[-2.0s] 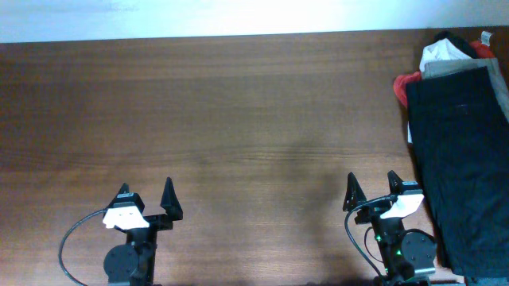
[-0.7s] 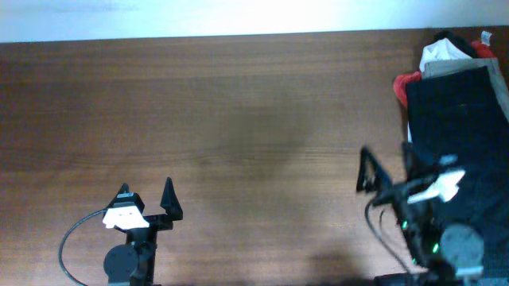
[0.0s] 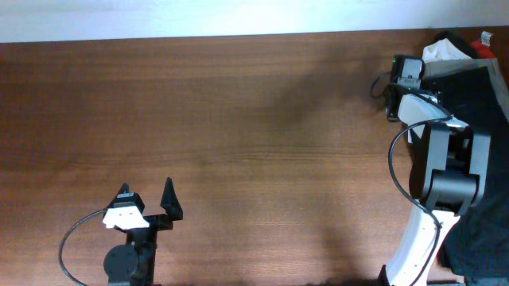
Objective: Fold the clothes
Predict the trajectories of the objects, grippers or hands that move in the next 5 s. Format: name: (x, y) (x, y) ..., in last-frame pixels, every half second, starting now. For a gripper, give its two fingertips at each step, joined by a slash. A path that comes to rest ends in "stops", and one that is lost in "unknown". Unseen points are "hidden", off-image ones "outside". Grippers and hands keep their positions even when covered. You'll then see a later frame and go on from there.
dark shorts: (463, 168) (463, 168) (466, 168) (446, 160) (319, 144) (240, 156) (244, 155) (261, 146) (266, 144) (266, 144) (258, 143)
left gripper: (125, 184)/(169, 177) (125, 184)/(169, 177) (125, 184)/(169, 177) (125, 184)/(169, 177) (125, 184)/(169, 177) (125, 184)/(169, 177) (125, 184)/(169, 177) (125, 184)/(169, 177) (124, 182)/(168, 176) (132, 162)/(169, 166) (166, 112)/(166, 138)
right gripper: (392, 118)/(414, 113) (402, 116)/(415, 111) (407, 107)/(415, 106) (391, 95)/(398, 96) (250, 106)/(257, 108) (199, 142)/(206, 151) (325, 121)/(327, 142) (338, 128)/(341, 136) (344, 117)/(350, 136) (369, 102)/(389, 124) (368, 102)/(388, 124)

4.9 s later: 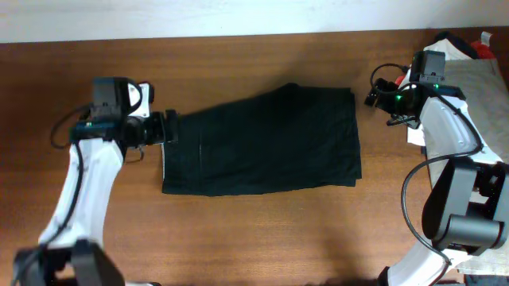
dark shorts: (266, 144) (229, 141) (193, 137) (213, 133) (237, 133) (243, 135) (243, 135) (243, 135) (246, 138) (248, 134) (249, 129)
left gripper: (173, 112)/(173, 141) (139, 110)/(138, 129) (105, 108)/(104, 118) (189, 109)/(186, 114) (249, 118)/(244, 123) (271, 87)/(256, 97) (278, 102)/(261, 111) (245, 111)/(224, 114) (273, 148)/(253, 153) (255, 142)/(241, 147) (226, 124)/(219, 130)

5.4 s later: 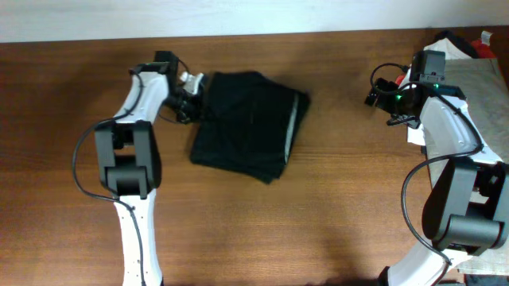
dark shorts: (250, 125) (196, 108) (142, 91) (87, 74) stops
left gripper: (203, 110)/(201, 116) (156, 108)/(155, 122) (110, 105)/(109, 127) (64, 103)/(64, 133) (75, 101)/(87, 129) (82, 125)/(113, 147) (80, 222)/(146, 222) (109, 187)/(159, 181) (115, 181)/(161, 173) stops
right gripper: (368, 102)/(388, 124) (368, 102)/(388, 124) (368, 102)/(388, 124) (368, 102)/(388, 124) (368, 102)/(388, 124) (368, 102)/(388, 124) (368, 102)/(388, 124) (368, 102)/(388, 124) (368, 119)/(395, 134) (367, 142)/(404, 147) (367, 164)/(413, 160)

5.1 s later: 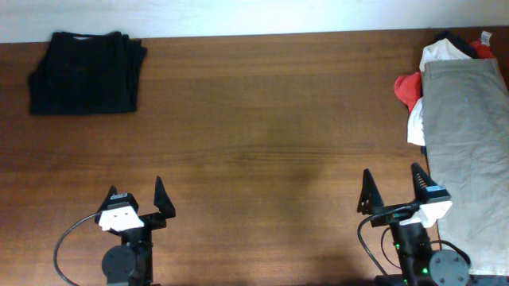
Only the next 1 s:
right gripper: (367, 168)/(414, 163) (352, 172)/(396, 167) (349, 174)/(393, 168)

